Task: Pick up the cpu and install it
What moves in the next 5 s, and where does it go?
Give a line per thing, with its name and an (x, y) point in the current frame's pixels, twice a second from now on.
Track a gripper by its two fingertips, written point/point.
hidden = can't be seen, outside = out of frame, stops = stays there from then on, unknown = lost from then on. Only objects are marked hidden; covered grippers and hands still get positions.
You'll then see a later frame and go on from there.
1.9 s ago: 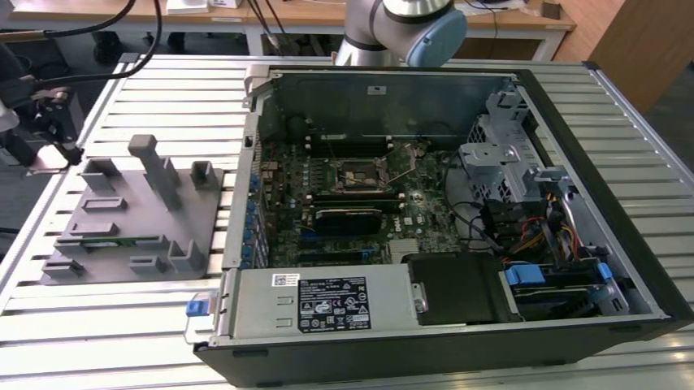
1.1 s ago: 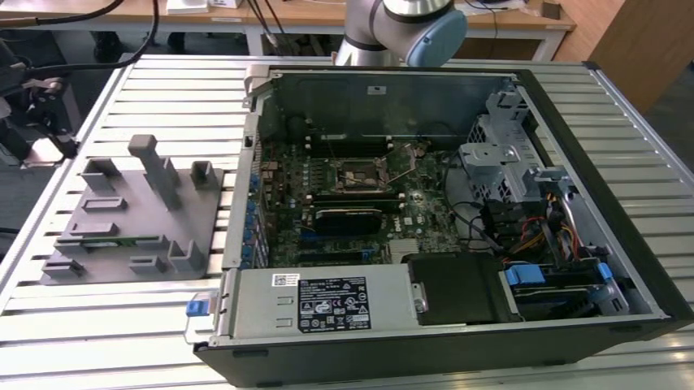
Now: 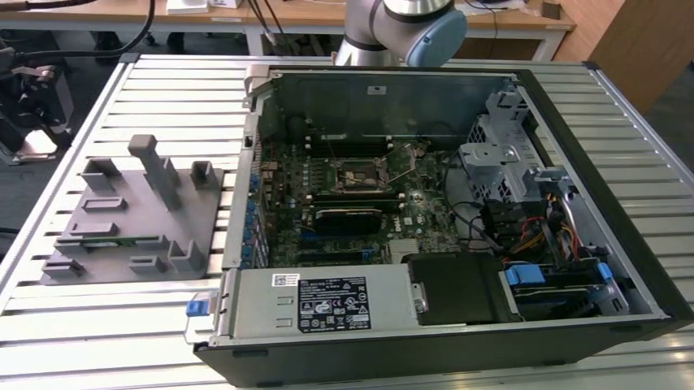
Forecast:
silver square CPU: (36, 145) (32, 140) (27, 133) (22, 126) (17, 119) (12, 113) (8, 104) (5, 96) (1, 88) (0, 82) (0, 81)
gripper: (70, 152)/(31, 154) (67, 147)/(27, 149) (63, 141)/(23, 143) (59, 135)/(18, 137) (54, 128)/(13, 130) (50, 121)/(7, 123) (45, 114)/(1, 116) (40, 107)/outside (35, 99)/outside (32, 94)/outside (30, 91)/outside

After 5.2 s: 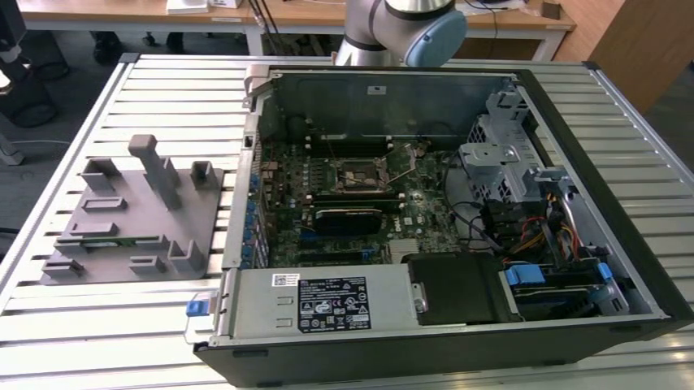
silver square CPU: (0, 80) (1, 80) (6, 79) (18, 80) (31, 80) (46, 80) (62, 80) (76, 80) (86, 80) (94, 80) (99, 80)
gripper: (30, 91)/outside (32, 91)/outside (42, 91)/outside (54, 91)/(9, 92) (66, 91)/(20, 92) (80, 91)/(35, 92) (97, 91)/(53, 92) (113, 91)/(69, 92) (122, 91)/(78, 93) (128, 91)/(84, 93) (132, 91)/(88, 93)

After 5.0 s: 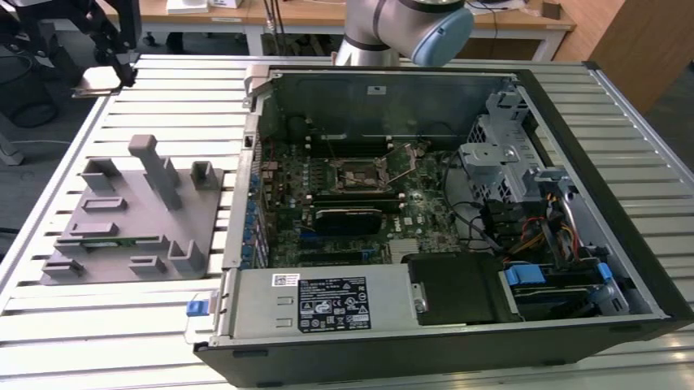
silver square CPU: (99, 80) (106, 81) (115, 81) (123, 80) (130, 80) (137, 80) (146, 81) (157, 81) (170, 82) (184, 82) (197, 82)
gripper: (132, 91)/(88, 93) (139, 91)/(95, 93) (146, 92)/(103, 93) (154, 92)/(110, 94) (160, 92)/(117, 94) (166, 92)/(123, 94) (175, 92)/(132, 94) (187, 92)/(144, 94) (199, 92)/(157, 94) (212, 92)/(171, 94) (225, 92)/(184, 94)

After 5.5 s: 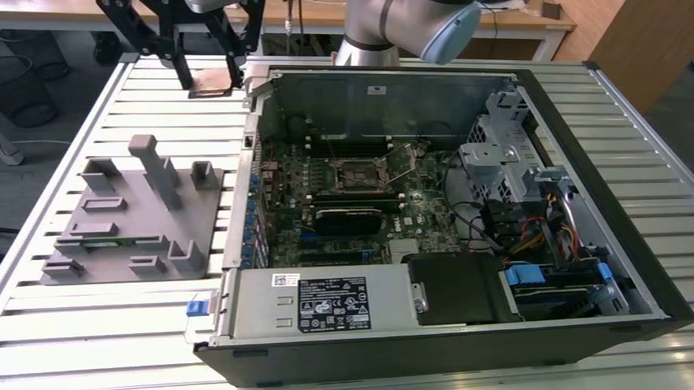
silver square CPU: (210, 82) (228, 82) (245, 82) (253, 82) (259, 82) (274, 82) (289, 82) (300, 82) (309, 83) (317, 83) (324, 82)
gripper: (237, 92)/(196, 94) (254, 93)/(213, 94) (268, 93)/(228, 95) (276, 93)/(236, 95) (281, 93)/(241, 94) (294, 93)/(254, 94) (308, 93)/(269, 94) (320, 93)/(281, 94) (328, 94)/(289, 94) (335, 94)/(297, 95) (344, 94)/(305, 95)

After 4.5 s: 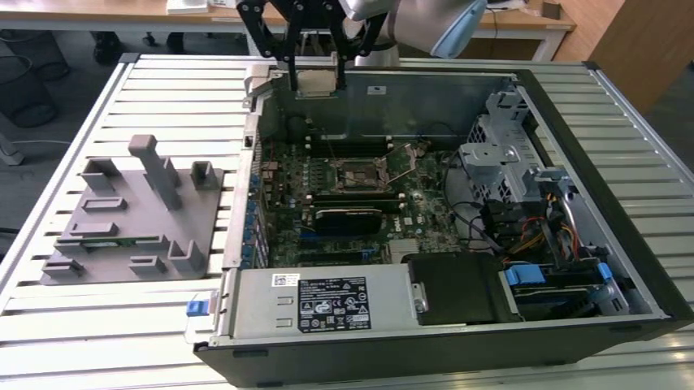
silver square CPU: (317, 83) (324, 82) (332, 81) (340, 80) (348, 79) (354, 78) (361, 76) (367, 75) (373, 75) stops
gripper: (335, 94)/(297, 95) (344, 94)/(305, 95) (352, 94)/(314, 94) (360, 92)/(323, 92) (365, 90)/(328, 90) (369, 86)/(333, 86) (375, 85)/(339, 85) (382, 84)/(346, 85) (389, 84)/(353, 85) stops

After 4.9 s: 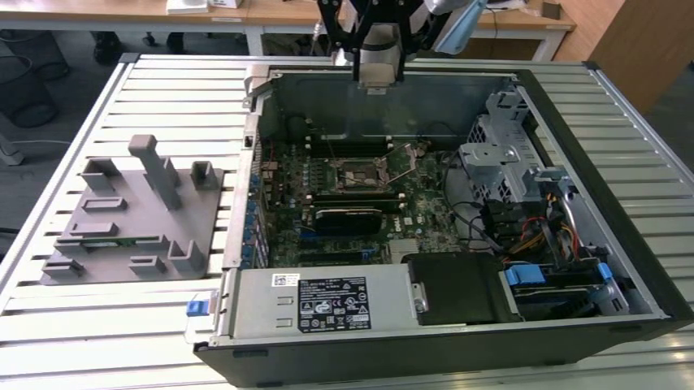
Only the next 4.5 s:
silver square CPU: (377, 76) (377, 78) (377, 80) (376, 81) (375, 84) (375, 87) (374, 89) stops
gripper: (393, 85)/(357, 85) (393, 88)/(358, 86) (394, 91)/(358, 87) (394, 94)/(359, 88) (394, 99)/(361, 90) (393, 102)/(361, 91) (393, 104)/(362, 92) (392, 107)/(363, 93) stops

